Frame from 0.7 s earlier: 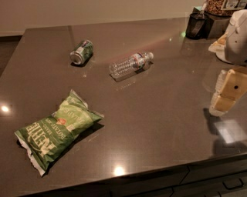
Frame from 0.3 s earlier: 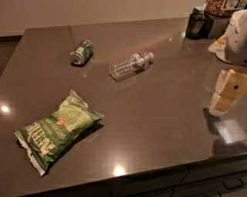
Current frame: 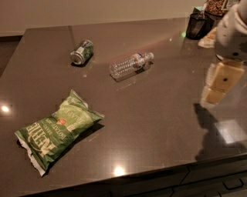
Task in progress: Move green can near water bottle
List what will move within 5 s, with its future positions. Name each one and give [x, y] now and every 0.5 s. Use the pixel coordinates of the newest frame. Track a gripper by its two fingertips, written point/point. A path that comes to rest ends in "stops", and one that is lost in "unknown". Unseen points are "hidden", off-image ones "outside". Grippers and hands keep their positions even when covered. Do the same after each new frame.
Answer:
robot gripper: [199, 44]/[206, 105] [178, 34]/[187, 89] [157, 25]/[169, 76] [137, 21]/[155, 68] [122, 21]/[145, 66] [105, 20]/[137, 63] [99, 19]/[133, 60] [94, 19]/[129, 58] [85, 18]/[123, 52] [75, 17]/[116, 48] [64, 23]/[107, 47]

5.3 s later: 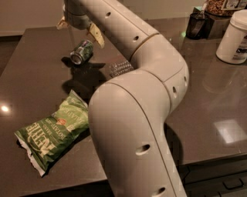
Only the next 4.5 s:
green soda can: [82, 52] [82, 52] [82, 52] [83, 52] [85, 52] [90, 51] [97, 54] [100, 54] [103, 54] [105, 57]
robot gripper: [58, 28]/[102, 48] [61, 35]/[99, 50] [64, 42]/[97, 53] [68, 48]/[94, 55] [76, 49]/[92, 54] [81, 49]/[97, 54] [89, 51]/[105, 57] [92, 52]/[108, 57] [95, 52]/[111, 57] [84, 45]/[128, 55]

